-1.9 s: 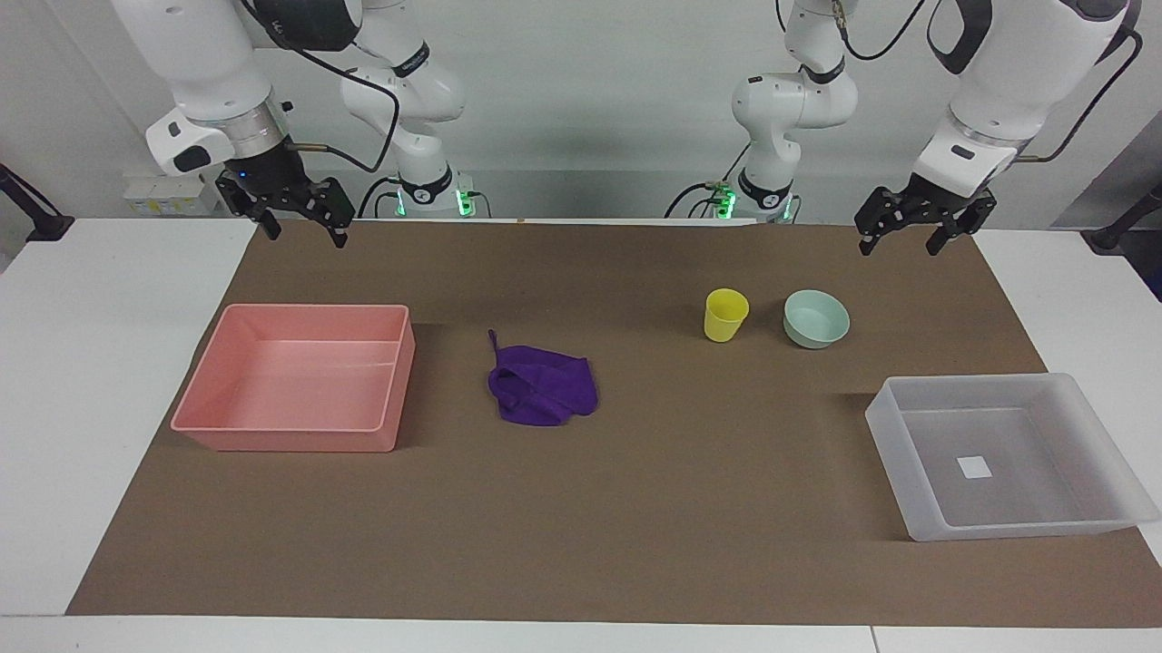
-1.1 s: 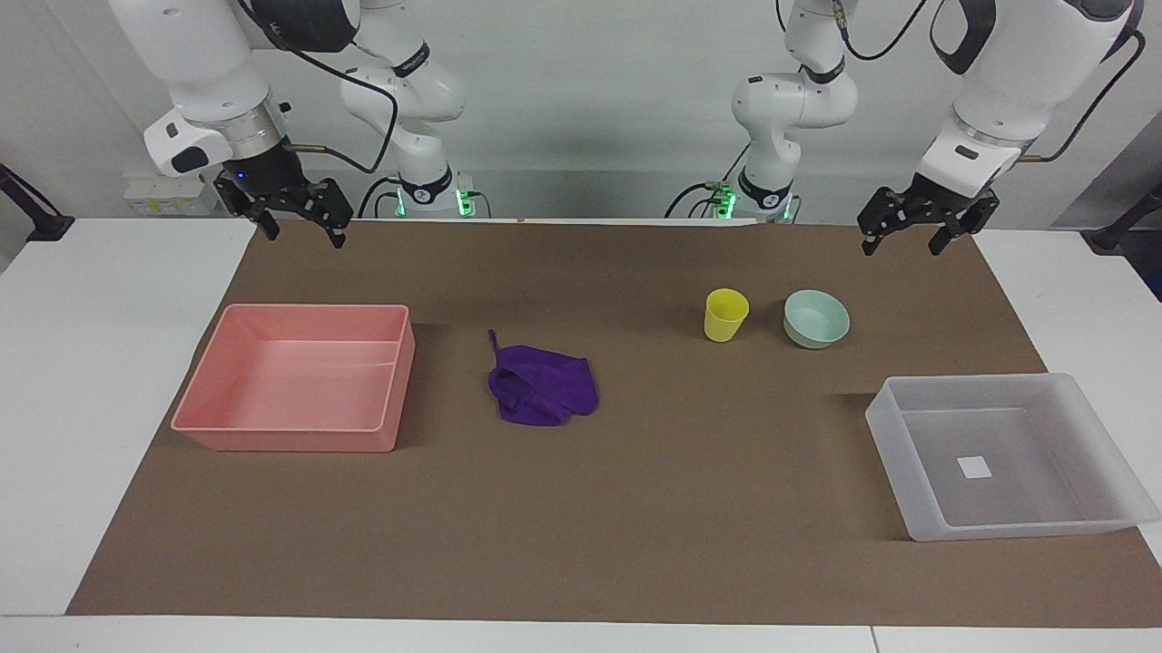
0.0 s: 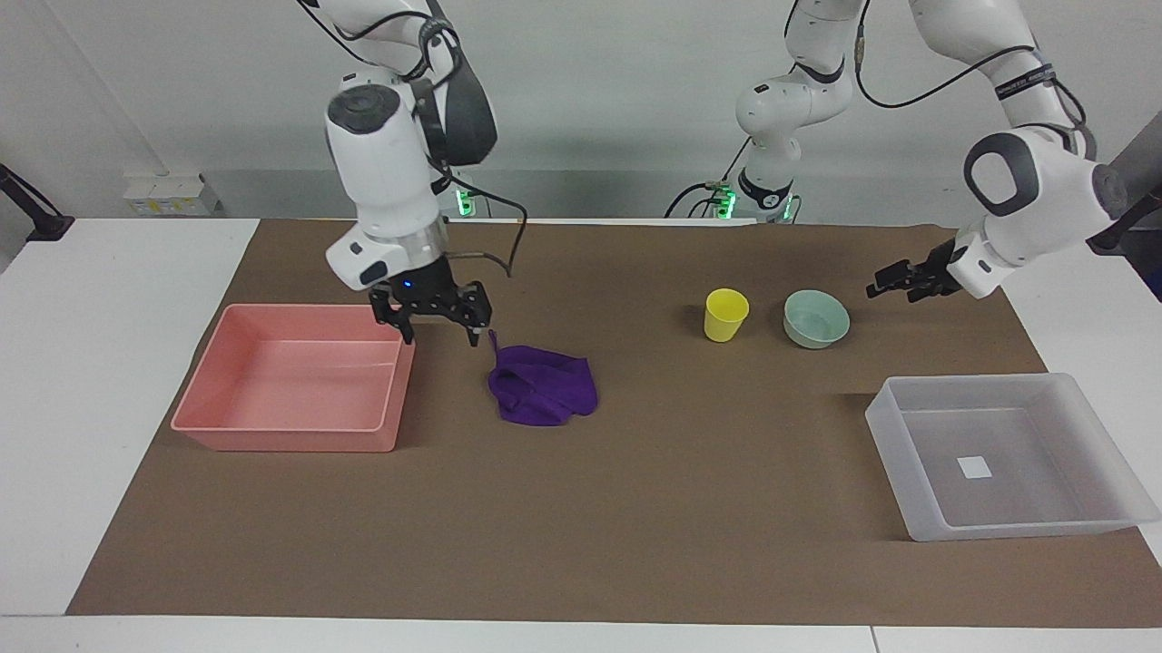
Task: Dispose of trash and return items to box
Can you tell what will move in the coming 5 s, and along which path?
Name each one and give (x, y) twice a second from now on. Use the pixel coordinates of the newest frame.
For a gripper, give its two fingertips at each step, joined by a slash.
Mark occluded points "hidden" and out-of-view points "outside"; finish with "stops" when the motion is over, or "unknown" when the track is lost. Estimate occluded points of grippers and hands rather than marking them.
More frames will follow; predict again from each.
purple cloth: (541, 385) (541, 385) (543, 388) (543, 388) (525, 371) (439, 335) (302, 311) (303, 347) (326, 374) stops
pale green bowl: (815, 319) (815, 319) (815, 314) (900, 310) (972, 370) (995, 432) (986, 441) (984, 455) (977, 448) (980, 459) (980, 457)
robot's left gripper: (873, 294)/(911, 298) (817, 317)/(851, 321) (832, 321)/(835, 321) (908, 305)/(909, 305) (1000, 372)/(1001, 372) (1015, 435)/(1016, 435) (1003, 438)/(1004, 438) (1005, 441)/(1009, 439) (1024, 422)/(1063, 412) (883, 334)/(932, 335) (761, 292)/(809, 301)
robot's right gripper: (408, 338)/(468, 340) (508, 410)/(562, 405) (522, 416)/(569, 409) (540, 413)/(548, 412) (527, 385)/(530, 385) (426, 338)/(430, 338) (278, 312)/(281, 312) (282, 351)/(285, 351) (296, 366)/(322, 370) (321, 351)/(373, 358) (322, 301)/(380, 311)

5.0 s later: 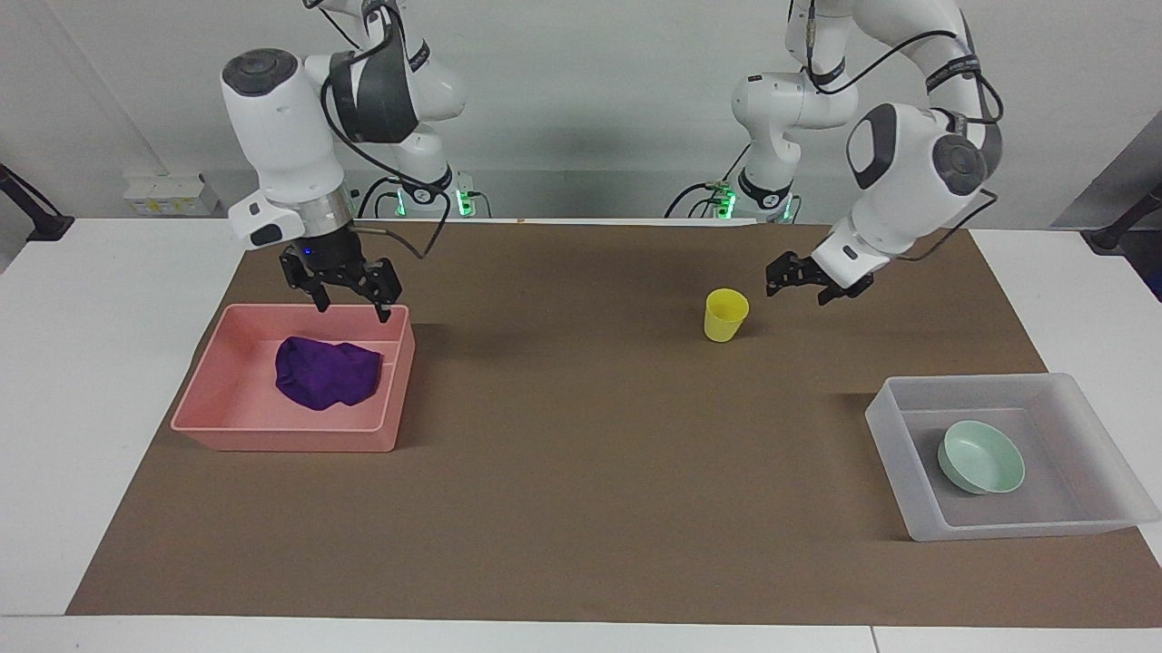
yellow cup: (724, 314) (724, 314) (728, 314) (842, 290) (971, 363) (992, 421) (984, 434) stops
robot's left gripper: (769, 294)/(817, 302) (719, 311)/(753, 316) (742, 321)/(744, 321) (850, 288)/(851, 288) (990, 354)/(992, 353) (1012, 422)/(1013, 422) (995, 430)/(1001, 427) (1012, 434)/(1050, 415) (984, 340)/(1036, 327) (912, 297)/(970, 289) (883, 263)/(942, 260)
robot's right gripper: (326, 307)/(383, 317) (277, 249)/(335, 263) (229, 221)/(289, 232) (236, 232)/(299, 238) (247, 237)/(309, 242) (268, 243)/(332, 248) stops

